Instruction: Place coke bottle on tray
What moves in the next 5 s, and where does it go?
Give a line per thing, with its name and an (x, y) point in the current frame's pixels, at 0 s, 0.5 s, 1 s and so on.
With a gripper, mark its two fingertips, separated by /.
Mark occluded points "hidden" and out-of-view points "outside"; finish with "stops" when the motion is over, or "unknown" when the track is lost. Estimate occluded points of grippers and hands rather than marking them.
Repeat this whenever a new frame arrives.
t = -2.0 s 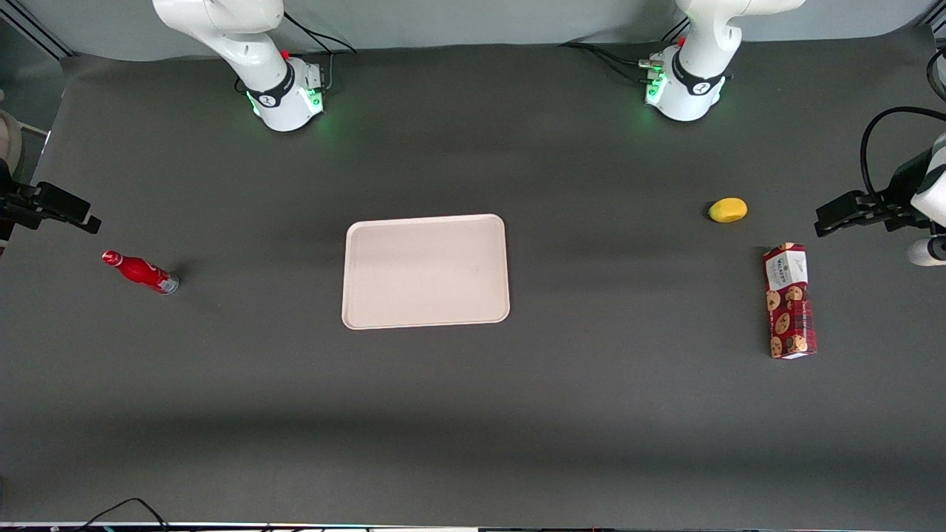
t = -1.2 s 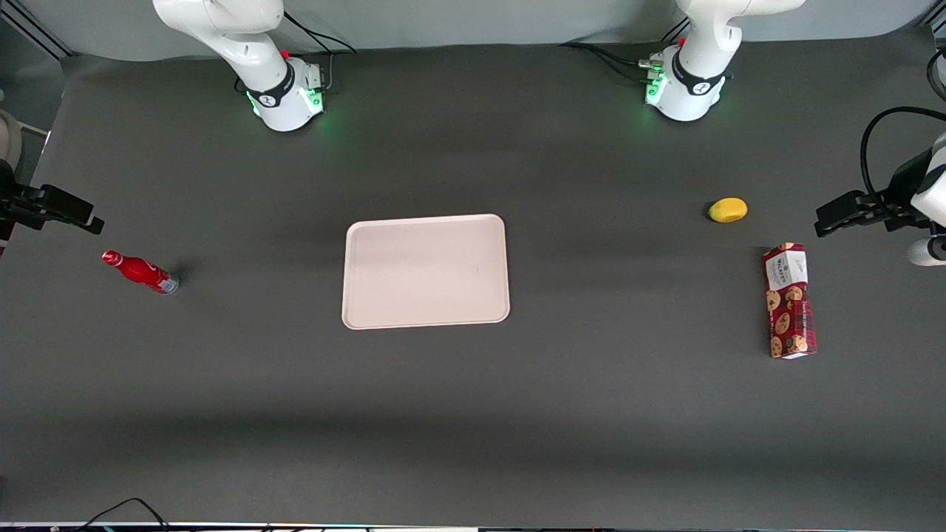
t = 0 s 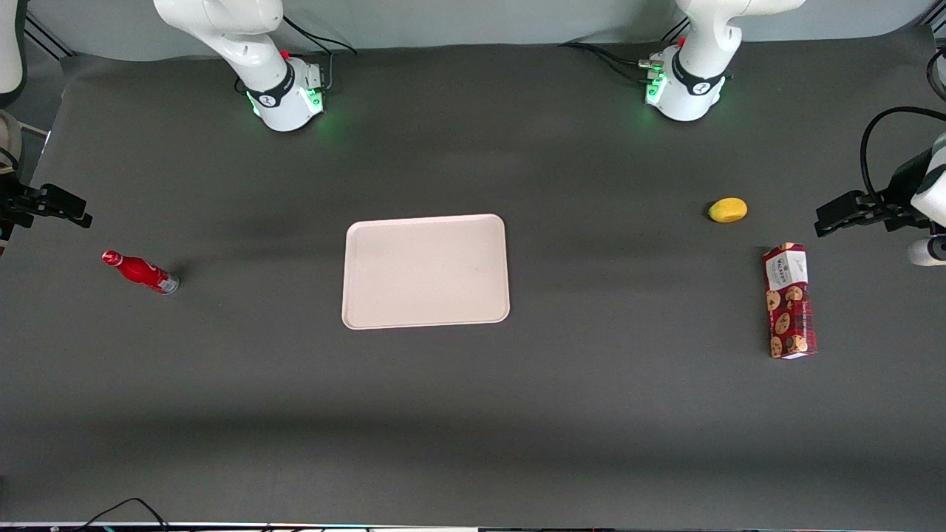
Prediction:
red coke bottle: (142, 272) (142, 272) (142, 272) (142, 272) (142, 272) (142, 272) (142, 272) (140, 272) (125, 266) (51, 221) (77, 221)
gripper: (36, 224)/(89, 224) (53, 229)/(100, 223) (98, 251)/(138, 239) (93, 264)/(133, 252) (95, 269)/(135, 257) (98, 269)/(137, 257) (101, 269)/(137, 258) (116, 267)/(130, 263) (102, 267)/(116, 262) (2, 213)/(20, 206) (23, 212)/(42, 206)

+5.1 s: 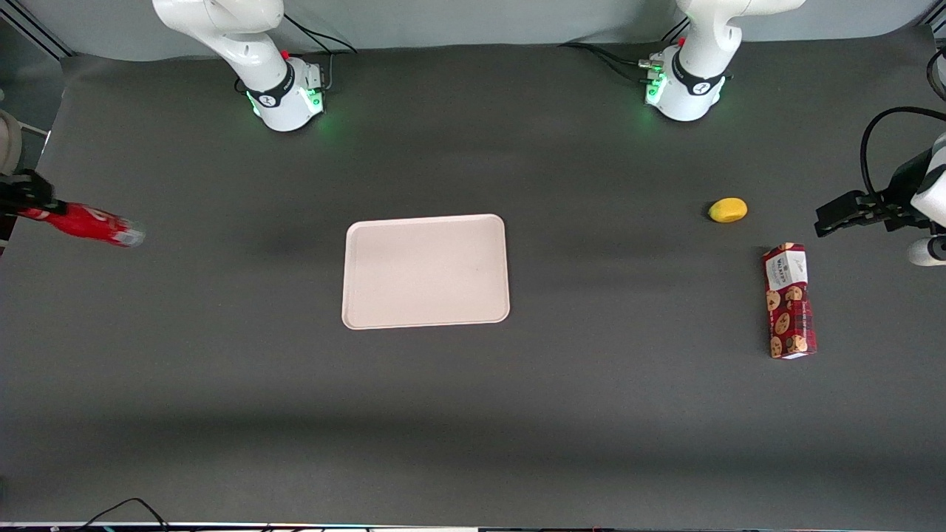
red coke bottle: (86, 223) (183, 248) (281, 272) (356, 292) (355, 294) (355, 295) (355, 293) stops
gripper: (51, 216)/(70, 211) (221, 229)/(239, 229) (331, 257)/(348, 259) (341, 281)/(356, 283) (339, 285)/(354, 286) (336, 288)/(352, 289) (321, 287)/(362, 290) (319, 291)/(361, 294) (266, 280)/(318, 283) (134, 233)/(191, 232) (107, 228)/(158, 232)

